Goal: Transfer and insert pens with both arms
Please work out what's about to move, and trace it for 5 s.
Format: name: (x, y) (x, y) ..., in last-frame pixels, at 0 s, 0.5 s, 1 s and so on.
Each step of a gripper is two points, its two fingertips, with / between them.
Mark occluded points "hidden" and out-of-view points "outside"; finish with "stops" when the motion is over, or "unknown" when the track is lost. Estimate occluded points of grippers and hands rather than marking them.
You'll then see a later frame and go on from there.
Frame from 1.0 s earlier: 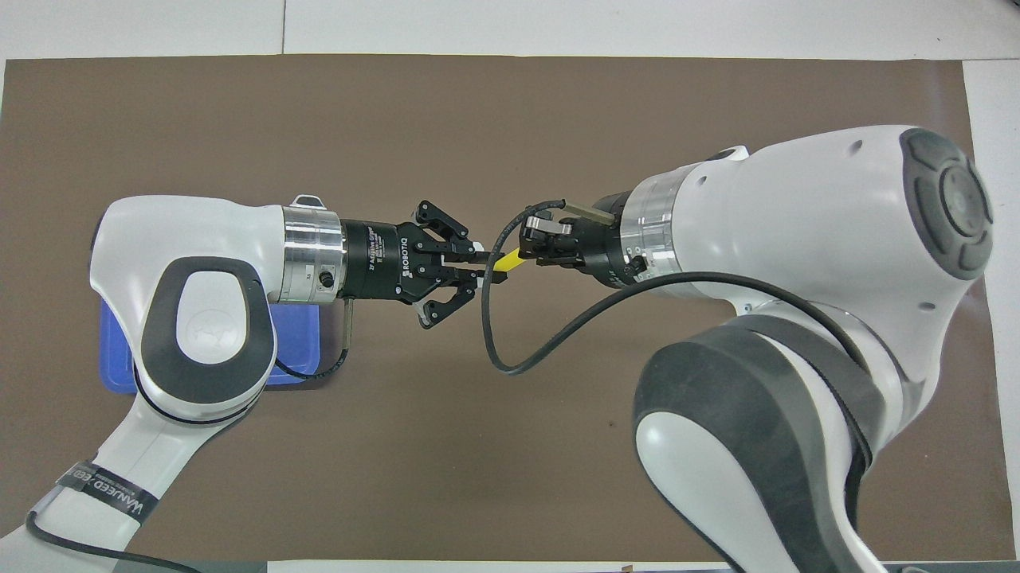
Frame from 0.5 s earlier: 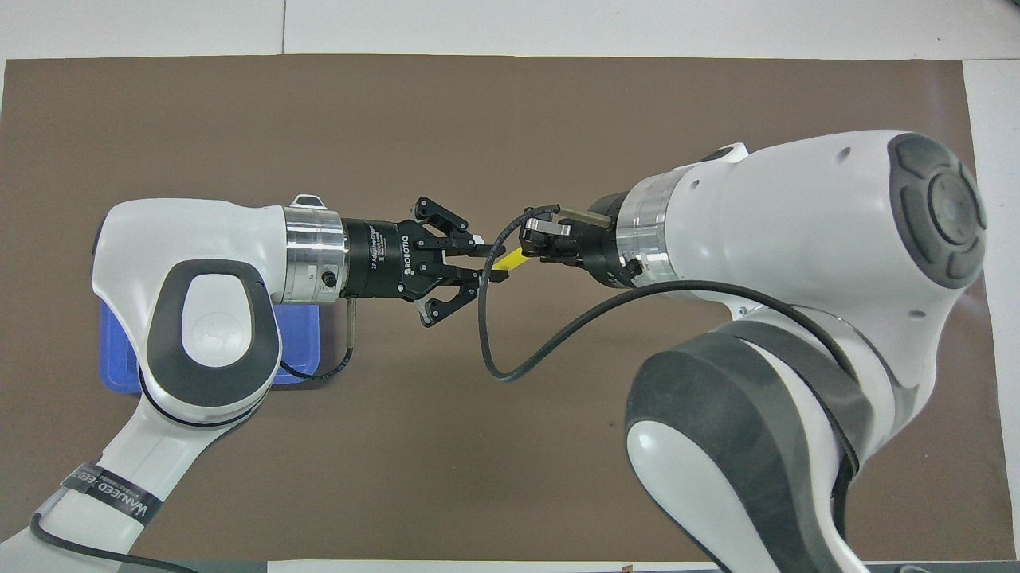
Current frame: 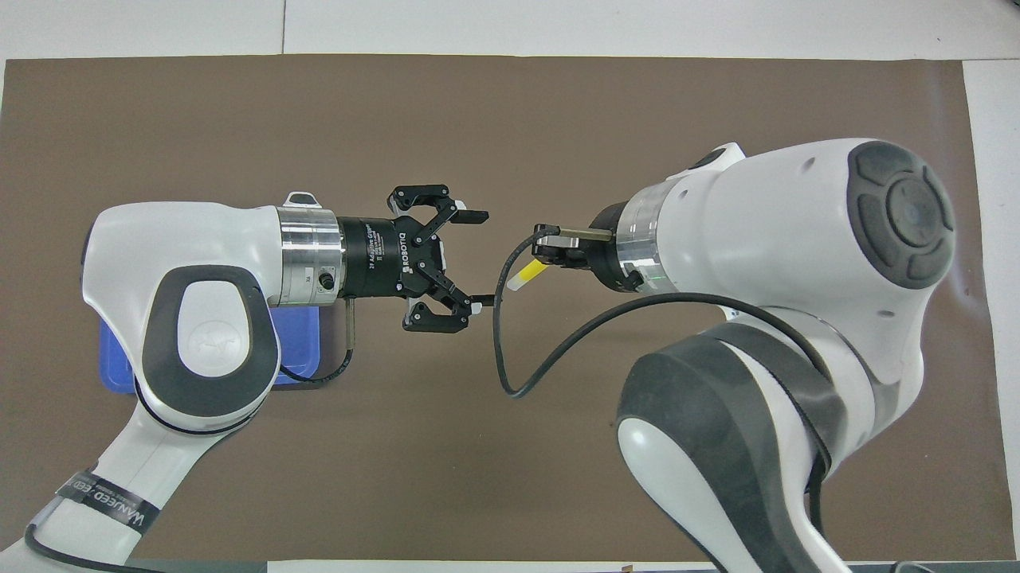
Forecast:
yellow pen: (531, 271) (682, 253) (785, 236) (810, 242) (806, 261) (792, 268) stops
robot's left gripper: (484, 217)/(497, 293) (474, 211)/(488, 285) (423, 215)/(427, 288) (342, 211)/(322, 281) (236, 223)/(180, 276) (167, 270)/(75, 288) (67, 316)/outside (132, 295)/(40, 291) (125, 276)/(37, 276) (134, 283)/(45, 281) (134, 283)/(46, 281)
robot's right gripper: (563, 258)/(549, 256) (684, 259)/(671, 261) (803, 230)/(791, 237) (830, 232)/(819, 240) (830, 256)/(819, 263) (852, 240)/(806, 271) (889, 222)/(818, 254) (931, 232)/(848, 245) (946, 235)/(858, 237) (966, 243)/(875, 242) (962, 246)/(871, 247)

